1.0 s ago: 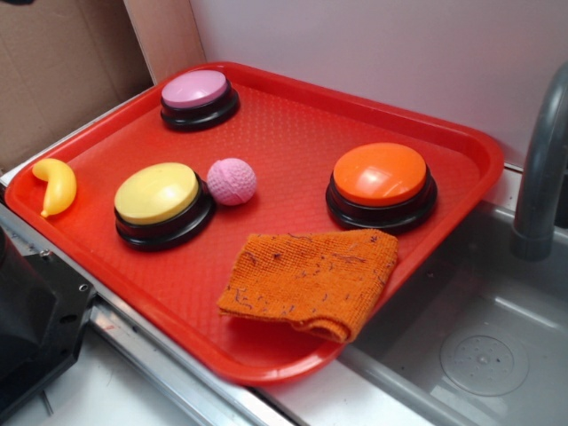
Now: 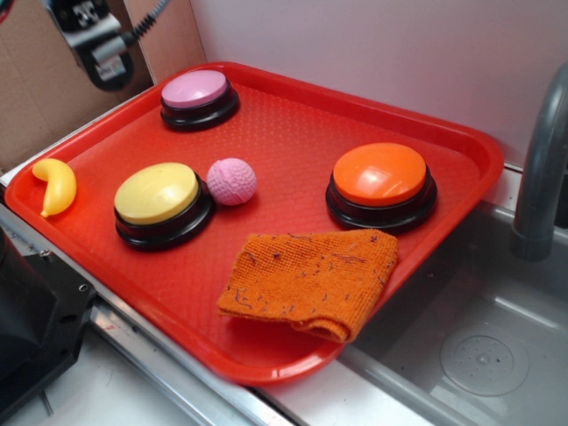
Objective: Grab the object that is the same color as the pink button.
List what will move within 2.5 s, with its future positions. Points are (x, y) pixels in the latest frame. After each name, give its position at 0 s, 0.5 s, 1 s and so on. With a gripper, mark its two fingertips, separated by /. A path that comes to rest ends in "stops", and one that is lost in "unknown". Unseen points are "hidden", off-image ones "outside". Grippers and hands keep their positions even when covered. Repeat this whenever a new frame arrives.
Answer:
pink ball: (232, 182) (231, 182) (231, 182) (229, 179) (217, 164) (204, 91)
robot's right gripper: (96, 51)/(125, 80) (182, 104)/(204, 142) (222, 146)/(241, 188) (232, 173)/(251, 213) (218, 161)/(236, 186) (201, 74)/(226, 87)

